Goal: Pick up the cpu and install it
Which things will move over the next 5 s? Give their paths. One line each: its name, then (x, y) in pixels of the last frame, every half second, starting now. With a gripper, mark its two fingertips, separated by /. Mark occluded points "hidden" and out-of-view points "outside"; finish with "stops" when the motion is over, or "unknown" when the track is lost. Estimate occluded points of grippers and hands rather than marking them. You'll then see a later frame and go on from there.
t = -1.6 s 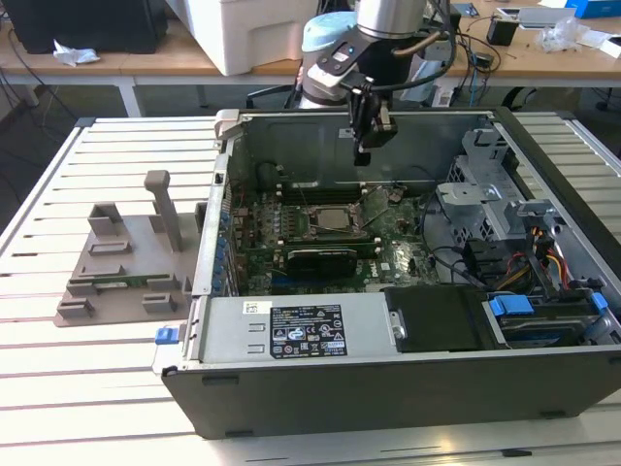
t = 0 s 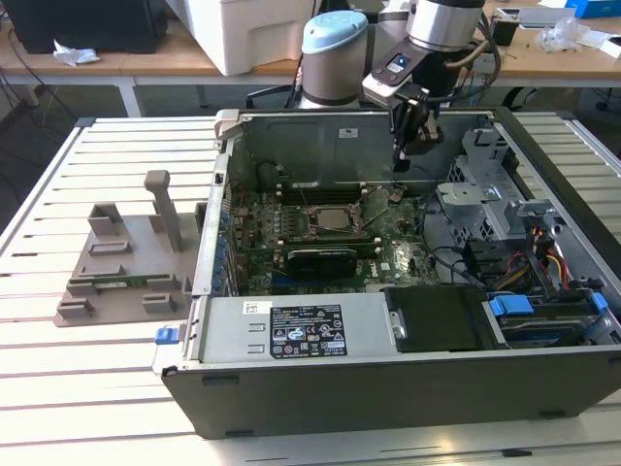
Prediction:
metal CPU socket load plate: (373, 203) (373, 203) (373, 203) (373, 203) (368, 202) (362, 201) (358, 201) (353, 203) (346, 208) (339, 213) (333, 218)
thin metal socket lever: (375, 217) (375, 217) (375, 217) (375, 217) (373, 216) (369, 214) (365, 213) (361, 212) (359, 212) (356, 212) (353, 212)
gripper: (397, 171)/(397, 171) (399, 180)/(399, 179) (398, 186)/(398, 186) (396, 195)/(396, 195) (386, 198)/(386, 198) (380, 198)/(380, 198) (374, 199)/(374, 198) (367, 199)/(367, 199) (364, 199)/(364, 199) (360, 199)/(360, 199) (357, 199)/(357, 199)

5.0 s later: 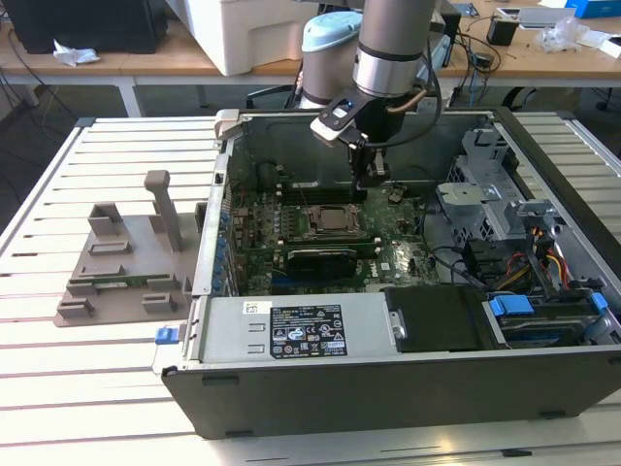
thin metal socket lever: (353, 212) (351, 212) (349, 212) (347, 213) (342, 216) (338, 220) (334, 224) (333, 227) stops
gripper: (357, 199)/(357, 199) (353, 199)/(353, 199) (347, 199)/(347, 199) (343, 200)/(343, 199) (333, 203)/(333, 203) (325, 211)/(325, 210) (316, 215)/(316, 215) (314, 217)/(314, 217) (314, 219)/(314, 218) (323, 215)/(323, 215) (333, 212)/(333, 211)

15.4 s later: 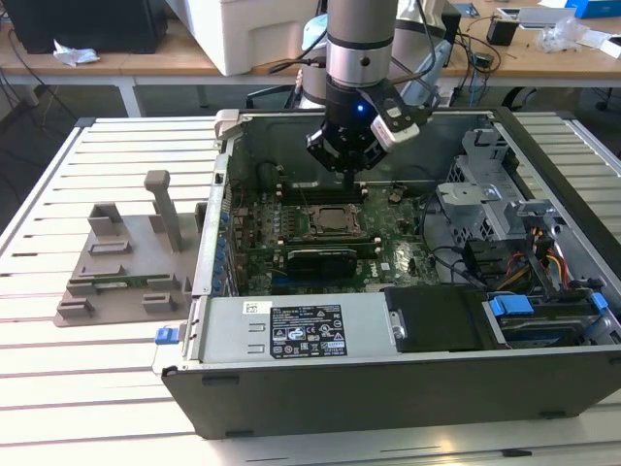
thin metal socket lever: (303, 195) (303, 195) (303, 195) (303, 195) (303, 195) (303, 195) (305, 194) (313, 194) (328, 196) stops
gripper: (348, 190)/(347, 190) (330, 190)/(329, 190) (317, 190)/(316, 190) (301, 191)/(300, 191) (287, 190)/(287, 190) (286, 182)/(286, 182) (295, 181)/(295, 181) (303, 181)/(303, 181) (312, 181)/(312, 181) stops

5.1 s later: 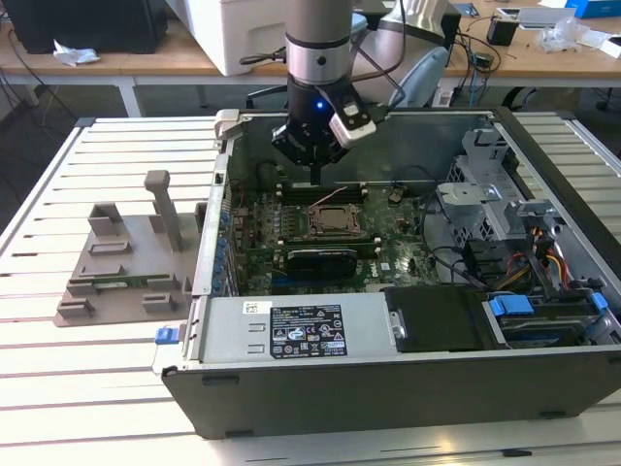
gripper: (315, 182)/(314, 182) (314, 182)/(314, 182) (314, 188)/(314, 188) (320, 192)/(320, 192) (324, 193)/(323, 193) (330, 195)/(330, 195) (340, 204)/(339, 204) (340, 204)/(340, 204) (341, 201)/(341, 201) (342, 208)/(342, 208) (343, 212)/(343, 212)

